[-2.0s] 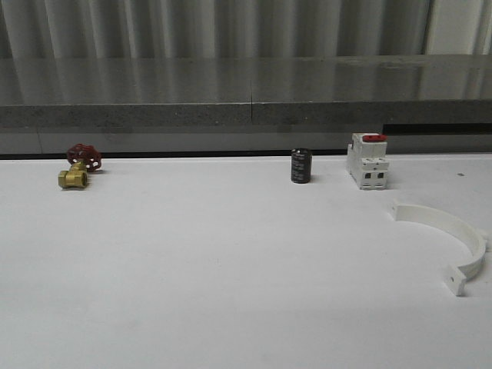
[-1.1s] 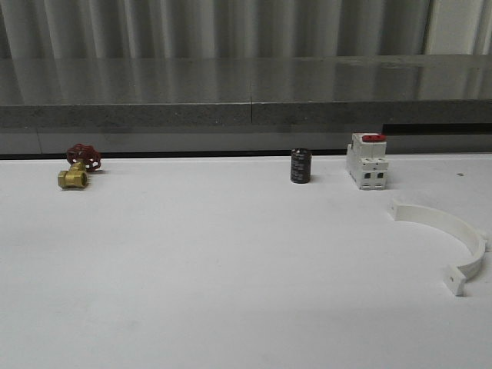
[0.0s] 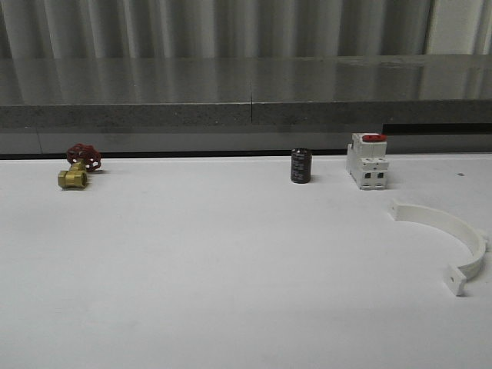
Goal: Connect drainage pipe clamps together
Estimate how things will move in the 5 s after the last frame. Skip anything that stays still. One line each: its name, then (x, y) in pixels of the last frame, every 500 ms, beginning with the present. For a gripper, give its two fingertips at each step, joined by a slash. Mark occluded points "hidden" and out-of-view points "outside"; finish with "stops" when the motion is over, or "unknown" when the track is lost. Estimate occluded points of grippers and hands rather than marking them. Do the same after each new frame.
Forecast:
white half-ring pipe clamp: hidden hidden hidden hidden hidden hidden hidden hidden hidden (62, 164) (176, 205)
robot's left gripper: outside outside outside outside outside outside outside outside outside (21, 171)/(37, 169) (142, 221)/(158, 220)

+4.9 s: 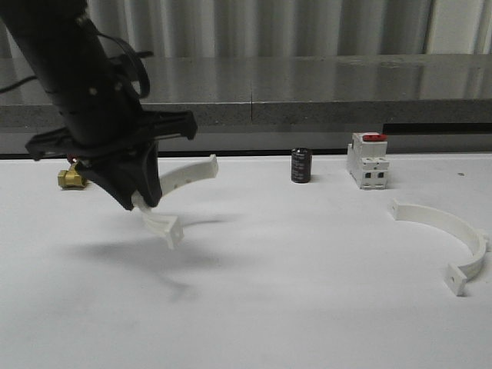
white half-ring pipe clamp: (175, 201) (181, 221) (184, 234) (184, 240) stops
robot's left gripper: (134, 207)/(149, 206) (153, 239)/(168, 237) (149, 244)/(171, 241) (138, 226)/(189, 223) (37, 77)/(90, 73) outside outside outside stops

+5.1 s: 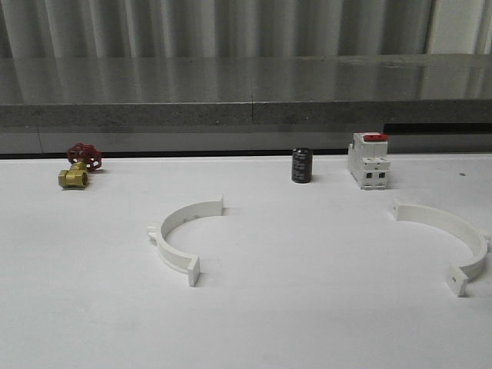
white half-ring pipe clamp: (441, 247) (441, 247) (445, 246) (447, 245) (416, 227) (343, 202) (289, 215) (265, 227) (262, 227) (259, 231) (252, 236)
robot's right gripper: outside (474, 219)/outside (470, 247)/outside (482, 246)/outside (466, 227)/(486, 229) (351, 197)/(369, 199) (305, 211)/(323, 212) (281, 221)/(299, 221) (278, 222)/(295, 223) (276, 222)/(294, 223) (269, 237)/(287, 238)

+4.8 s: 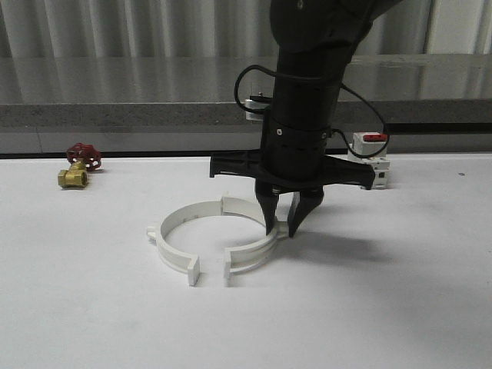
white half-ring pipe clamp: (255, 236) (245, 235) stops
robot's right gripper: (270, 232)/(288, 234) (261, 235)/(279, 237) (254, 234)/(282, 238) (251, 222)/(295, 226) (295, 104)/(339, 105) outside outside outside outside outside outside

